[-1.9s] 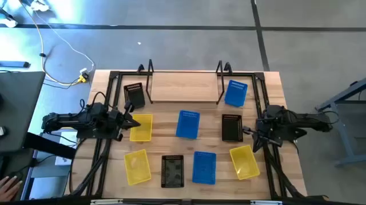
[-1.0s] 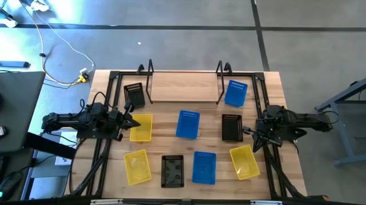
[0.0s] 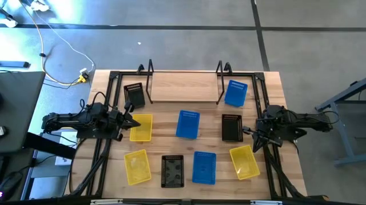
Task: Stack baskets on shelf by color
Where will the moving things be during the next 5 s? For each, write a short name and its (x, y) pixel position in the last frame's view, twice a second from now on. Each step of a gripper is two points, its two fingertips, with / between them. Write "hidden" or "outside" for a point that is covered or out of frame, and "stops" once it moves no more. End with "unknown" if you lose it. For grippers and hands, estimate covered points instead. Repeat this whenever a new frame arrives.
robot's left gripper: (140, 125)/(140, 125) (140, 125)/(140, 125) (140, 125)/(140, 125) (140, 125)/(140, 125) (140, 125)/(140, 125) (141, 119)/(141, 119) (142, 114)/(142, 114) stops
robot's right gripper: (254, 152)/(254, 152) (254, 152)/(254, 152) (243, 145)/(243, 145) (235, 135)/(235, 135) (234, 133)/(234, 133) (232, 127)/(232, 127) (231, 125)/(231, 125) (231, 119)/(231, 119) (237, 114)/(236, 113) (233, 118)/(232, 116) (229, 123)/(230, 121)

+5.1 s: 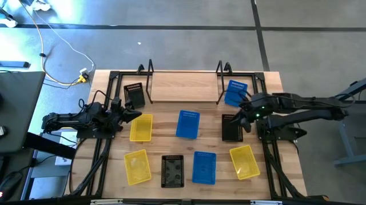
black plastic basket: (232, 128) (232, 128) (232, 128) (232, 128) (233, 128) (218, 123) (205, 110) (200, 87) (205, 77) (206, 83) (205, 87)
robot's left gripper: (142, 114)/(142, 114) (142, 114)/(142, 114) (142, 114)/(142, 114) (142, 114)/(142, 114) (142, 114)/(142, 114) (142, 115)/(142, 115) (142, 111)/(142, 112) (139, 105)/(138, 107) (140, 106)/(140, 109) (142, 112)/(142, 115) (143, 121)/(143, 124)
robot's right gripper: (229, 124)/(230, 122) (228, 135)/(229, 132) (228, 143)/(229, 139) (229, 143)/(229, 140) (227, 142)/(227, 142) (214, 138)/(214, 138) (200, 123)/(200, 123) (198, 99)/(198, 99) (202, 91)/(202, 91) (203, 97)/(203, 97) (203, 98)/(203, 98)

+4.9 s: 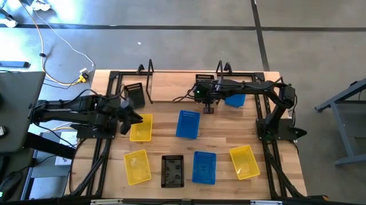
yellow plastic basket: (141, 128) (141, 128) (141, 128) (141, 128) (142, 126) (146, 127) (153, 109) (159, 91) (162, 84) stops
robot's left gripper: (143, 120)/(143, 122) (144, 129)/(144, 131) (141, 136)/(141, 138) (139, 140)/(139, 142) (139, 139)/(139, 140) (144, 138)/(144, 139) (153, 126)/(153, 126) (158, 101)/(158, 101) (161, 96)/(161, 96) stops
robot's right gripper: (203, 98)/(203, 98) (204, 98)/(204, 97) (203, 100)/(203, 97) (198, 98)/(199, 95) (195, 102)/(197, 99) (194, 109)/(196, 107) (193, 117)/(195, 114) (193, 117)/(195, 114) (193, 117)/(195, 114) (193, 118)/(195, 115) (193, 121)/(195, 118)

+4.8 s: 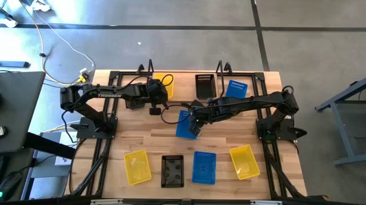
blue plastic basket: (188, 124) (188, 124) (188, 124) (188, 124) (188, 124) (188, 124) (188, 124) (187, 124) (184, 123) (184, 116) (186, 98)
robot's left gripper: (162, 97)/(162, 98) (162, 95)/(162, 99) (160, 93)/(161, 98) (153, 100)/(154, 106) (153, 105)/(154, 110) stops
robot's right gripper: (193, 119)/(195, 117) (194, 127)/(195, 124) (193, 137)/(194, 133) (189, 141)/(189, 138) (189, 142)/(189, 139) (188, 140)/(189, 136) (188, 141)/(189, 136) (189, 137)/(189, 137) (187, 137)/(187, 137) (186, 127)/(186, 127) (189, 108)/(189, 108)

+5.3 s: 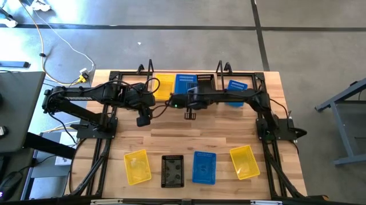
robot's left gripper: (153, 105)/(154, 110) (153, 104)/(154, 109) (153, 104)/(154, 109) (153, 104)/(154, 109) (153, 104)/(154, 109) (150, 104)/(151, 110) (146, 107)/(146, 113) stops
robot's right gripper: (188, 99)/(188, 99) (188, 96)/(188, 96) (188, 95)/(188, 95) (188, 95)/(188, 94) (188, 95)/(188, 93) (188, 93)/(188, 91) (191, 94)/(191, 93) (206, 96)/(207, 94) (219, 86)/(220, 85) (235, 83)/(236, 83) (242, 83)/(244, 84)

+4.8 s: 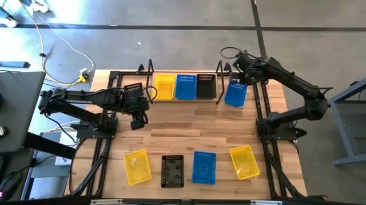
blue plastic basket: (236, 93) (236, 93) (236, 93) (236, 93) (236, 94) (236, 94) (237, 89) (235, 79) (222, 76) (206, 93) (194, 106)
robot's right gripper: (242, 81)/(244, 81) (244, 88)/(247, 89) (245, 95)/(248, 96) (244, 97)/(247, 98) (242, 102)/(245, 103) (243, 102)/(243, 102) (245, 98)/(245, 98) (246, 84)/(246, 84) (231, 81)/(231, 81) (217, 93)/(217, 93) (204, 105)/(204, 105)

